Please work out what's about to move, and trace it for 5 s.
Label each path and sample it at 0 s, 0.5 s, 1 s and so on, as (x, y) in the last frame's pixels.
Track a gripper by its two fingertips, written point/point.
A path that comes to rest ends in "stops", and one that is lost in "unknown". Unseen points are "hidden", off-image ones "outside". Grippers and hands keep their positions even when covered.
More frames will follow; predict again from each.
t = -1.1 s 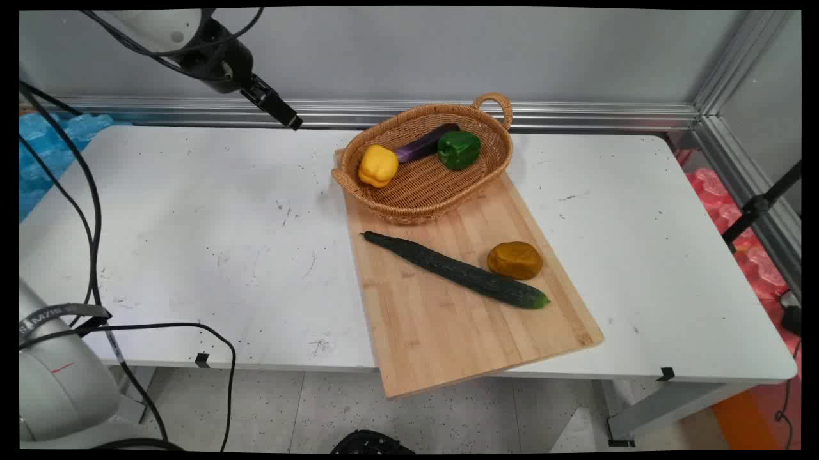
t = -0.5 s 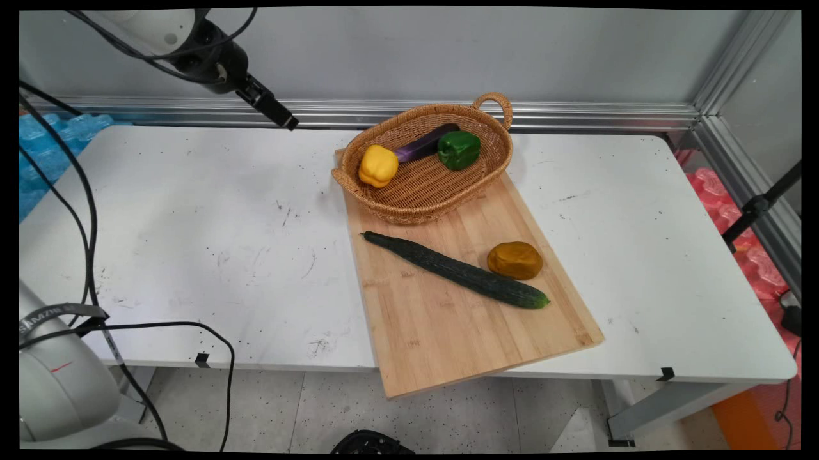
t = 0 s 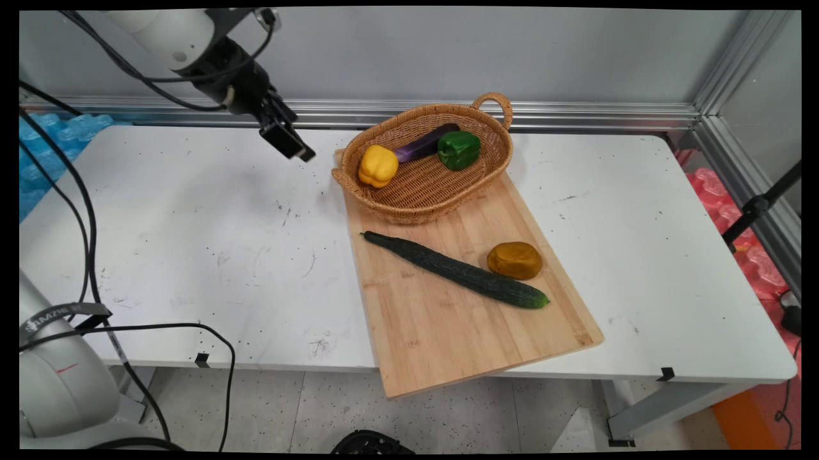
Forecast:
long green cucumber: (462, 272) (462, 272) (462, 272) (462, 272) (462, 272) (462, 272) (463, 268) (457, 232) (450, 192) (440, 151) (418, 111)
black robot gripper: (310, 160)/(296, 120) (335, 189)/(335, 144) (375, 227)/(389, 180) (402, 251)/(425, 209) (434, 276)/(457, 234) (452, 285)/(468, 255) (456, 277)/(467, 257) (455, 242)/(462, 222) (452, 203)/(457, 183) (448, 162)/(449, 142) (431, 117)/(428, 101)

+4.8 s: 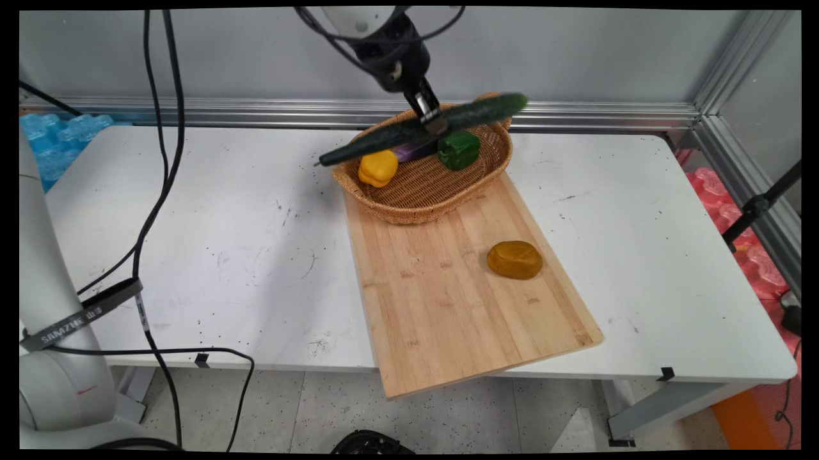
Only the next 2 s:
long green cucumber: (429, 127) (404, 89) (390, 79) (390, 93) (390, 101)
black robot gripper: (439, 133)/(436, 116) (420, 95)/(415, 80) (407, 87)/(404, 72) (405, 101)/(403, 87) (404, 110)/(402, 96)

